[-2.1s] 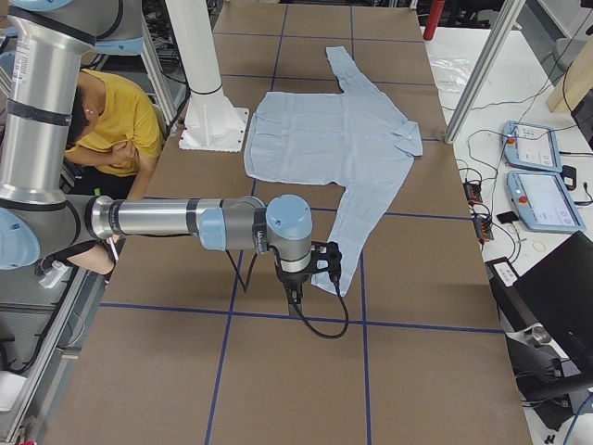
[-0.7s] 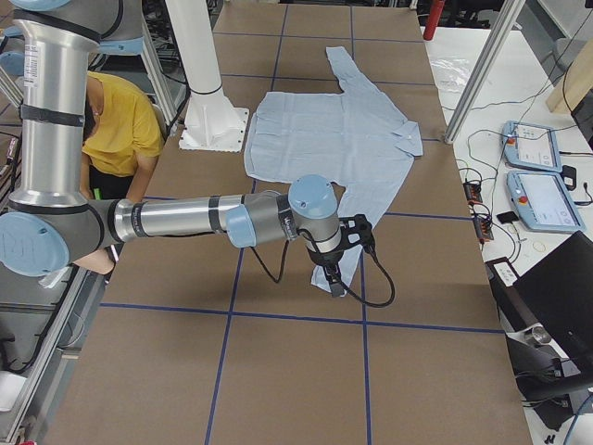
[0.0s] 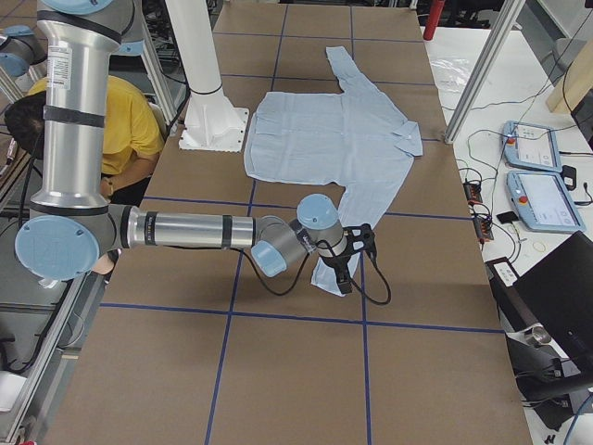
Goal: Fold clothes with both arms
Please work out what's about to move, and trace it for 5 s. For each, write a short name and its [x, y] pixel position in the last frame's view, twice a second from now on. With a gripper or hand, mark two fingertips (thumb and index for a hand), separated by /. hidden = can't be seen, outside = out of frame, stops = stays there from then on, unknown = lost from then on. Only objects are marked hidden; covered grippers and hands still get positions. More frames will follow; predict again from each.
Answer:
light blue shirt: [340, 154] [340, 154] [340, 154] [340, 153] [340, 153] [340, 150] [339, 146] [338, 141] [336, 136] stops
green-handled stick: [108, 227] [111, 224] [113, 222] [113, 222] stops
hand on the left: [97, 203]/[98, 213] [104, 202]/[106, 213] [107, 201]/[110, 213] [109, 201]/[111, 213] [111, 200]/[113, 213] [112, 200]/[115, 213] [114, 200]/[117, 214] [116, 200]/[118, 214] [117, 200]/[119, 214] [115, 198]/[117, 212] [106, 184]/[108, 197]
hand on the right: [97, 182]/[93, 188] outside outside outside [56, 164]/[48, 172] [53, 160]/[43, 164] [48, 152]/[34, 148] [51, 141]/[31, 137] [65, 133]/[37, 138] [65, 150]/[48, 153] [80, 176]/[71, 180]
robot's right gripper: [343, 261]/[349, 289] [339, 267]/[340, 292] [331, 271]/[332, 291] [325, 277]/[326, 293] [325, 279]/[325, 289] [329, 277]/[329, 277] [357, 225]/[357, 225] [378, 152]/[378, 152] [370, 107]/[370, 108] [353, 101]/[353, 101] [343, 94]/[346, 102]

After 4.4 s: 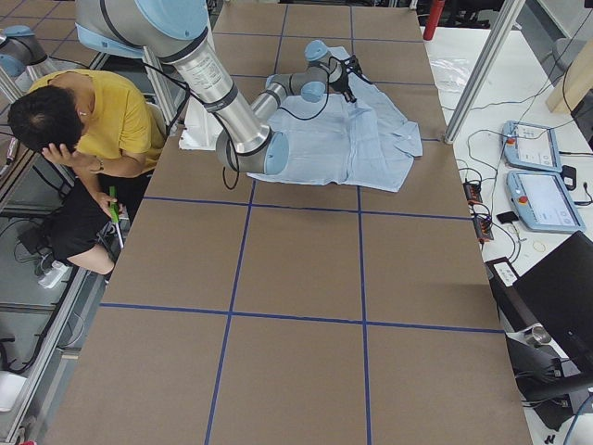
hand on the left: [117, 200]/[119, 214] [107, 186]/[109, 199] [97, 172]/[99, 184] [88, 158]/[89, 169] [87, 160]/[88, 169] [86, 162]/[86, 170] [87, 159]/[85, 167] [87, 156]/[84, 162] [87, 154]/[84, 162] [88, 156]/[85, 166] [89, 163]/[87, 174]
hand on the right: [63, 146]/[44, 149] [78, 172]/[68, 176] [93, 198]/[91, 203] [109, 224]/[114, 231] stops
robot's left gripper: outside outside outside outside/[349, 3] [349, 26]/[343, 32] [337, 35]/[334, 39] [331, 43]/[329, 47] [330, 47]/[327, 51] [329, 48]/[327, 52] [328, 50]/[328, 50] [334, 46]/[334, 46]
robot's right gripper: [355, 101]/[356, 102] [343, 95]/[346, 102] [357, 95]/[360, 108] [382, 115]/[384, 132] [384, 150]/[389, 172] [381, 175]/[387, 198] [377, 178]/[382, 202] stops

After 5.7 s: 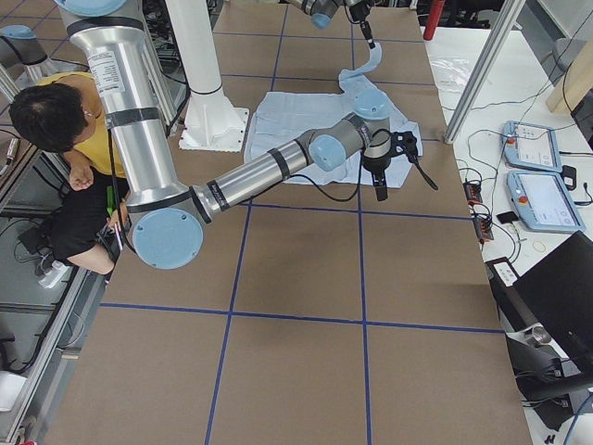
green-handled stick: [114, 219] [114, 219] [114, 221] [114, 226] [113, 229] [111, 231] [110, 234] stops
hand on the left: [91, 172]/[89, 185] [101, 199]/[101, 209] [109, 216]/[109, 225] stops
robot's left gripper: [372, 50]/[372, 50] [368, 82]/[368, 82] [348, 112]/[348, 112] [337, 130]/[334, 132] [338, 121]/[333, 126] [336, 91]/[329, 98] [315, 72]/[309, 79] [288, 82]/[284, 90] [275, 90]/[273, 96] [272, 93]/[271, 98] [271, 97]/[271, 97]
robot's right gripper: [376, 175]/[381, 199] [377, 175]/[382, 199] [377, 175]/[382, 199] [377, 175]/[382, 199] [370, 162]/[372, 185] [340, 144]/[337, 165] [295, 148]/[290, 167] [279, 148]/[273, 166] [278, 148]/[272, 166] stops

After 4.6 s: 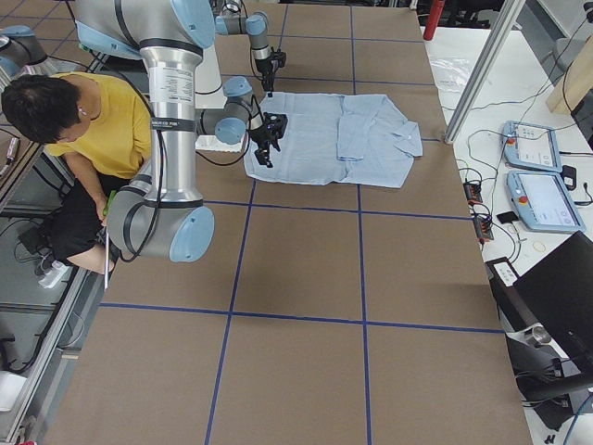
light blue shirt: [332, 140] [332, 140] [332, 140] [332, 140] [333, 140] [333, 140] [327, 138] [318, 134] [315, 132] [324, 134] [333, 135]
hand on the right: [106, 230]/[111, 239] [106, 229]/[112, 239] [99, 207]/[102, 216] [88, 171]/[85, 180] [76, 135]/[68, 145] [73, 128]/[65, 136] stops
robot's left gripper: [272, 94]/[271, 98] [271, 97]/[271, 97] [272, 96]/[272, 96] [276, 96]/[276, 96] [277, 95]/[277, 95] [277, 95]/[277, 95] [277, 94]/[277, 94] [271, 85]/[271, 85] [252, 51]/[252, 51] [272, 58]/[272, 58] [324, 52]/[324, 52]
robot's right gripper: [277, 149]/[271, 167] [273, 152]/[268, 170] [265, 154]/[259, 173] [258, 165]/[252, 181] [255, 171]/[251, 183] [254, 171]/[251, 180] [253, 177]/[253, 177] [247, 158]/[247, 159] [234, 132]/[234, 132] [261, 117]/[261, 117] [310, 111]/[310, 111]

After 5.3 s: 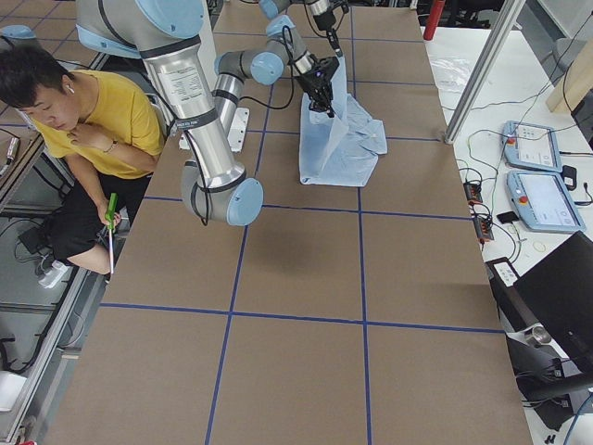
light blue shirt: [338, 136] [339, 137] [340, 139] [341, 139] [340, 140] [340, 140] [337, 137] [336, 129] [343, 115] [369, 104] [378, 100]
robot's left gripper: [341, 59]/[341, 59] [359, 85]/[359, 85] [361, 92]/[361, 92] [357, 84]/[356, 89] [336, 81]/[333, 89] [316, 92]/[313, 99] [311, 99]/[310, 100] [315, 85]/[315, 85] [362, 69]/[362, 70] [409, 69]/[409, 69] [421, 57]/[421, 62]
robot's right gripper: [334, 118]/[334, 118] [359, 150]/[359, 150] [365, 166]/[365, 166] [368, 158]/[364, 168] [365, 152]/[360, 169] [365, 151]/[360, 168] [365, 151]/[360, 168] [364, 150]/[360, 167] [363, 146]/[358, 164] [361, 142]/[356, 159] [363, 129]/[358, 146]

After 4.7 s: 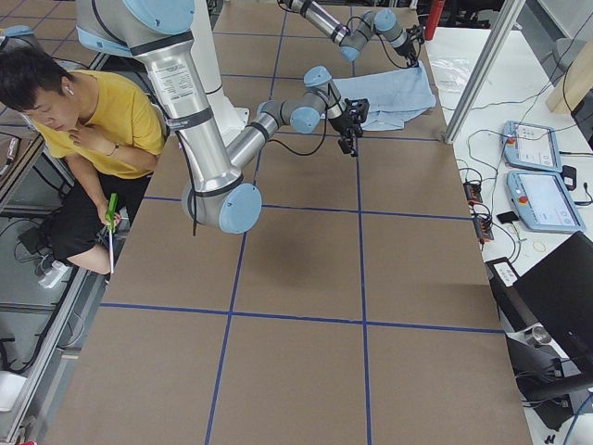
light blue shirt: [379, 99] [378, 101] [377, 102] [377, 102] [377, 102] [377, 102] [377, 102] [377, 102] [370, 110] [361, 119] [353, 129]
hand on the right: [76, 130]/[69, 137] [71, 138]/[63, 144] [70, 145]/[61, 151] [71, 151]/[61, 157] [71, 152]/[63, 159] stops
robot's left gripper: [417, 67]/[417, 67] [416, 50]/[415, 59] [405, 43]/[402, 54] [401, 43]/[398, 54] [400, 43]/[397, 54] [400, 43]/[397, 54] [399, 43]/[396, 54] stops
robot's right gripper: [360, 138]/[356, 156] [368, 121]/[361, 138] [366, 114]/[355, 127] [365, 116]/[355, 127] [365, 120]/[357, 129] [364, 121]/[357, 129] [363, 122]/[357, 129] [361, 123]/[358, 126] [351, 123]/[350, 123] [336, 141]/[335, 141] [331, 146]/[329, 150]

